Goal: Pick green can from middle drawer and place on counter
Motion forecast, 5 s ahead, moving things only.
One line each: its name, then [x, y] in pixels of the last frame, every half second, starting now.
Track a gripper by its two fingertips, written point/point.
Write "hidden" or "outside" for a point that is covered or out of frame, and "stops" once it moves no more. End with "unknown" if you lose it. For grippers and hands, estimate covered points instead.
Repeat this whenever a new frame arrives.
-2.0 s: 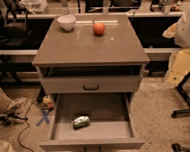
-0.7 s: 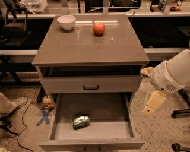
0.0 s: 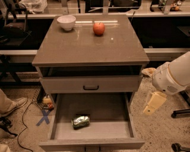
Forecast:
robot gripper: [142, 71]/[145, 114] [134, 81]/[131, 121] [128, 87]/[124, 124] [122, 90]/[118, 126] [117, 93]/[113, 127] [111, 97]/[108, 129] [105, 102]/[104, 132] [93, 101]/[93, 129] [84, 101]/[86, 129] [79, 103]/[83, 131] [78, 105]/[83, 132]

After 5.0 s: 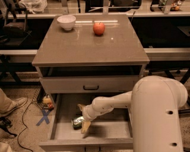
green can: [80, 122] [80, 122] [80, 121] [83, 120] [88, 119] [101, 112] [106, 110] [114, 102] [123, 93] [128, 80] [131, 71]
robot gripper: [78, 105]/[83, 132] [79, 107]/[82, 131] [79, 113]/[81, 127] [82, 113]/[84, 125] [87, 113]/[89, 124] [99, 106]/[101, 117] [105, 103]/[107, 115] [113, 94]/[115, 107] [121, 85]/[124, 100] [127, 71]/[130, 87] [130, 62]/[132, 78]

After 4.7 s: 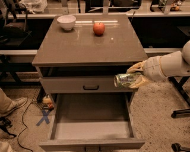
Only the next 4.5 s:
green can: [129, 80] [133, 67] [133, 53] [125, 44] [116, 39] [108, 36] [102, 34] [99, 32] [99, 34] [99, 38]
robot gripper: [127, 71]/[130, 87] [131, 58]/[134, 73] [133, 43]/[134, 58] [125, 36]/[125, 50] [117, 30]/[116, 44] [109, 27]/[108, 40] [103, 26]/[101, 37] [100, 25]/[98, 36] [105, 22]/[101, 37] [115, 18]/[107, 42]

